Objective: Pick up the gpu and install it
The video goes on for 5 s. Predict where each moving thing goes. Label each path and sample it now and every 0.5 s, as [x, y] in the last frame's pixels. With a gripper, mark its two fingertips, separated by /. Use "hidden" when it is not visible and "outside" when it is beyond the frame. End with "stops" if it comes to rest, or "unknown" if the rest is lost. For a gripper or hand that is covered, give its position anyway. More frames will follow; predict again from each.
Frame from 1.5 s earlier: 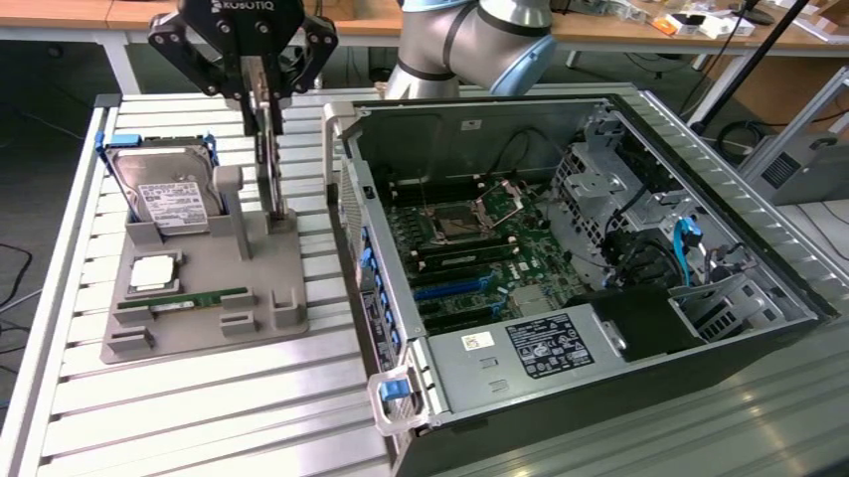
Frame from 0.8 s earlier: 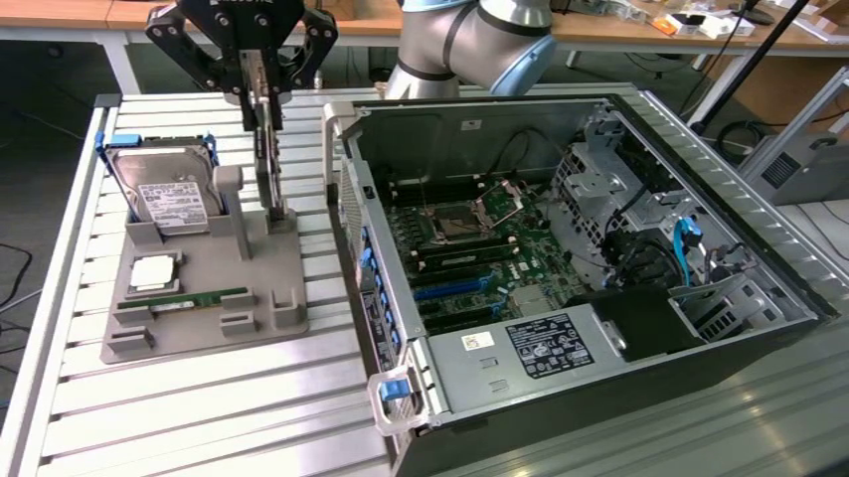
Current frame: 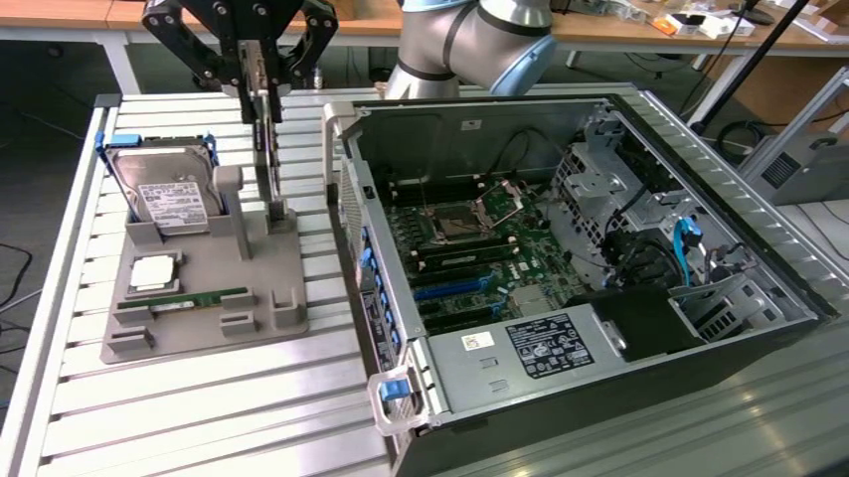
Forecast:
graphics card with metal bracket: [264, 127] [263, 122] [262, 118] [261, 113] [260, 108] [259, 103] [259, 98] [259, 93] [259, 90] [258, 86] [257, 82]
gripper: [272, 113]/[252, 114] [272, 109]/[251, 110] [271, 105]/[250, 106] [270, 99]/[250, 100] [270, 96]/[249, 96] [269, 91]/[248, 92] [268, 85]/[247, 85] [268, 81]/[246, 81] [267, 78]/[246, 78] [267, 75]/[246, 76] [267, 71]/[245, 72]

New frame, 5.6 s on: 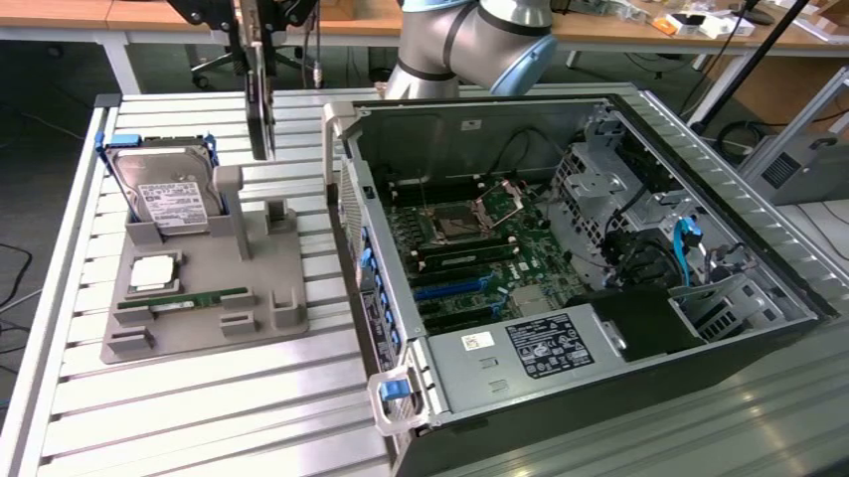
graphics card with metal bracket: [257, 78] [256, 74] [256, 70] [256, 66] [255, 61] [254, 57] [254, 53] [253, 49] [253, 45] [253, 41] [252, 37]
gripper: [266, 66]/[244, 67] [265, 62]/[243, 62] [265, 58]/[243, 58] [264, 54]/[242, 54] [264, 49]/[241, 49] [263, 45]/[241, 45] [263, 40]/[240, 40] [262, 36]/[239, 36] [261, 32]/[238, 32] [261, 28]/[238, 28] [260, 24]/[237, 24]

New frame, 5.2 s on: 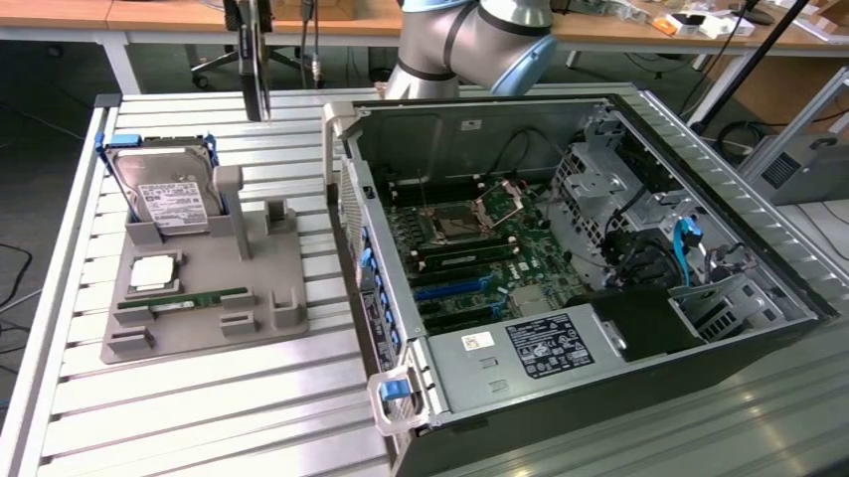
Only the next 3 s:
graphics card with metal bracket: [252, 36] [251, 32] [251, 29] [250, 25] [249, 20] stops
gripper: [260, 23]/[237, 23] [260, 19]/[236, 19] [259, 16]/[236, 15] [259, 11]/[235, 11] [258, 7]/[234, 7] stops

